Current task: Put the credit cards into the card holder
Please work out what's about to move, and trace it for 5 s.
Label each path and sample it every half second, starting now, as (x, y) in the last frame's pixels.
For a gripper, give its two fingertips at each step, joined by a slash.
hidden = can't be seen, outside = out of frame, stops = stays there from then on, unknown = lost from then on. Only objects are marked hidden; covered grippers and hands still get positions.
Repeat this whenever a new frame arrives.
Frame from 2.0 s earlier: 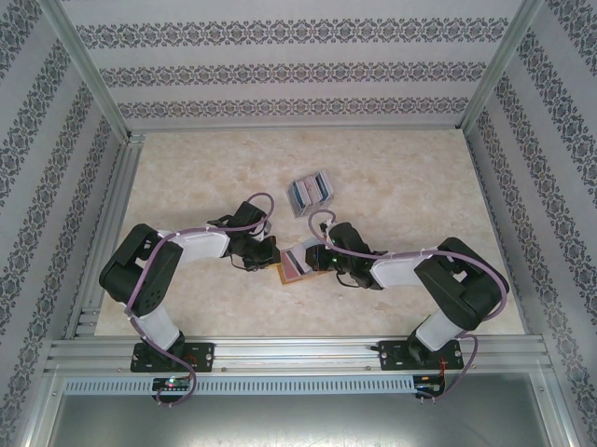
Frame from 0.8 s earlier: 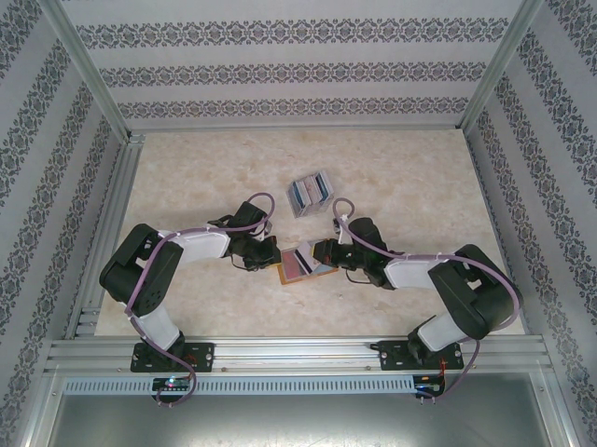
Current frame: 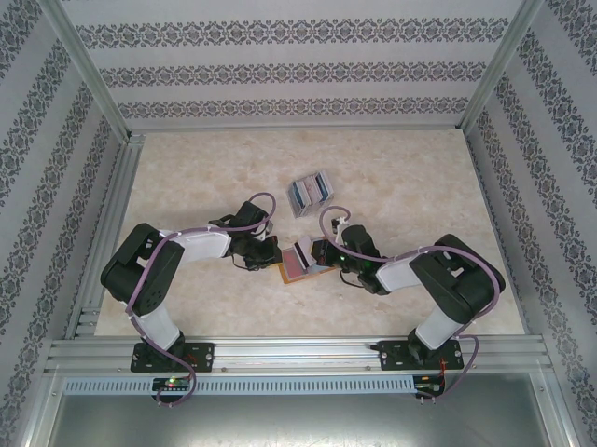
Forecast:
orange card holder: (307, 260) (307, 259) (308, 262) (308, 261) (308, 262) (309, 264) (307, 264) (305, 264) (302, 264) (294, 262) (280, 258)
white card with black stripe: (308, 252) (307, 257) (305, 261) (302, 260) (300, 262) (299, 264) (297, 264) (293, 265) (290, 266) (285, 267) (281, 267)
robot's left gripper: (281, 263)/(281, 263) (281, 263)/(281, 263) (281, 263)/(281, 263) (281, 263)/(281, 263) (281, 263)/(282, 263) (281, 262)/(282, 262) (281, 263)/(281, 263) (277, 262)/(277, 262) (272, 241)/(278, 240) (271, 249)/(274, 249) (256, 275)/(258, 274)
robot's right gripper: (311, 247)/(312, 247) (310, 252)/(310, 252) (312, 258)/(312, 258) (311, 256)/(311, 256) (305, 261)/(310, 261) (313, 258)/(317, 257) (303, 262)/(303, 262) (295, 263)/(296, 263) (309, 266)/(310, 266) (321, 281)/(322, 281) (294, 246)/(295, 246)

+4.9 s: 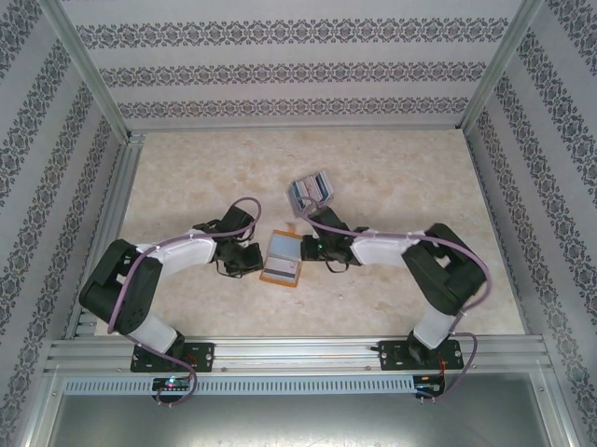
orange card holder: (283, 258) (269, 258) stops
black card: hidden hidden hidden hidden hidden (319, 190) (319, 190) (321, 188) (324, 183) (328, 175) (321, 183)
robot's left gripper: (258, 269)/(260, 268) (258, 277)/(261, 276) (259, 255)/(265, 253) (276, 214)/(284, 212) (284, 195)/(293, 191) (291, 201)/(299, 197) (293, 200)/(301, 195) (293, 200)/(301, 195) (293, 200)/(301, 195) (292, 200)/(299, 195) (275, 188)/(283, 183)
robot's right gripper: (304, 251)/(305, 251) (267, 237)/(269, 237) (285, 210)/(290, 209) (327, 173)/(338, 174) (322, 175)/(334, 178) (310, 177)/(323, 179) (311, 181)/(324, 182) (315, 180)/(324, 181) (324, 180)/(325, 180) (329, 170)/(330, 170) (327, 174)/(328, 174)

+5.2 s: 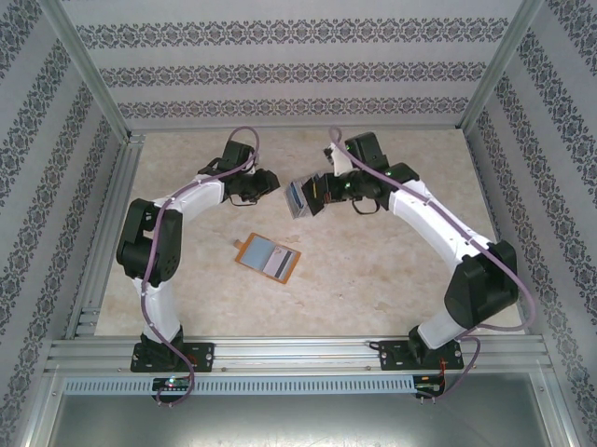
white card with black stripe: (279, 262) (279, 262) (278, 257) (276, 251) (275, 247) stops
black card: (312, 196) (288, 258) (285, 267) (288, 264) (287, 259) (274, 249) (270, 245) (271, 246) (269, 246) stops
robot's left gripper: (269, 191)/(277, 186) (261, 193)/(269, 188) (259, 205)/(267, 200) (256, 213)/(264, 208) (238, 210)/(246, 206) (231, 240)/(238, 237) (228, 256)/(234, 253) (230, 257)/(232, 256) (230, 257)/(232, 256) (229, 257)/(230, 256) (226, 257)/(227, 257)
robot's right gripper: (316, 191)/(316, 191) (287, 254)/(288, 254) (283, 279)/(284, 279) (294, 265)/(295, 265) (290, 249)/(290, 248) (275, 239)/(276, 240) (275, 239)/(276, 239) (275, 241)/(275, 242) stops

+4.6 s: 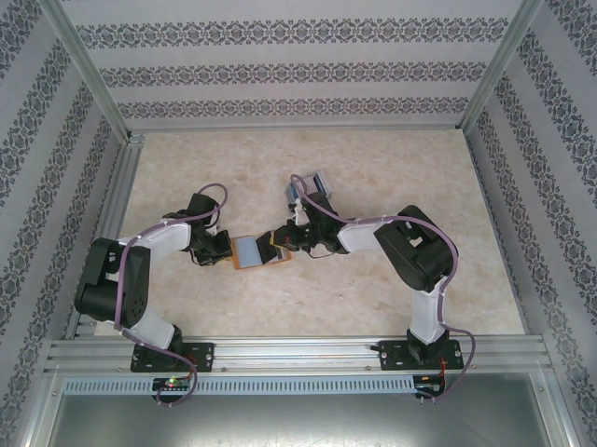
orange card holder: (260, 250) (259, 249) (259, 249) (258, 249) (258, 248) (258, 246) (258, 246) (259, 245) (260, 244) (260, 242) (259, 237)
black card: (267, 247) (265, 248) (264, 248) (261, 248) (256, 246) (250, 247) (246, 249) (246, 248) (247, 245) (248, 241) (247, 237)
robot's left gripper: (228, 256)/(229, 256) (226, 257)/(227, 257) (225, 257)/(226, 256) (225, 257)/(226, 256) (225, 257)/(226, 256) (226, 257)/(227, 257) (226, 257)/(227, 257) (226, 255)/(227, 255) (228, 244)/(229, 244) (229, 239)/(230, 238) (229, 232)/(230, 231)
robot's right gripper: (272, 242)/(272, 243) (270, 243)/(271, 244) (267, 243)/(267, 244) (266, 244)/(266, 244) (260, 241)/(260, 241) (254, 241)/(255, 241) (251, 244)/(253, 244) (249, 247)/(254, 247) (250, 250)/(261, 248) (258, 244)/(270, 242) (260, 241)/(272, 240)

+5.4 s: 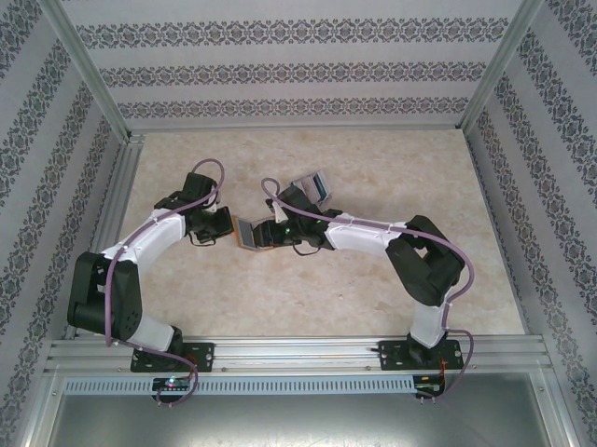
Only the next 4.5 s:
robot's right gripper: (256, 238)/(267, 237) (245, 239)/(257, 239) (247, 236)/(259, 236) (248, 237)/(258, 237) (246, 234)/(257, 234) (238, 235)/(253, 236) (238, 235)/(255, 235) (235, 233)/(253, 235) (235, 236)/(250, 237) (237, 234)/(247, 237)

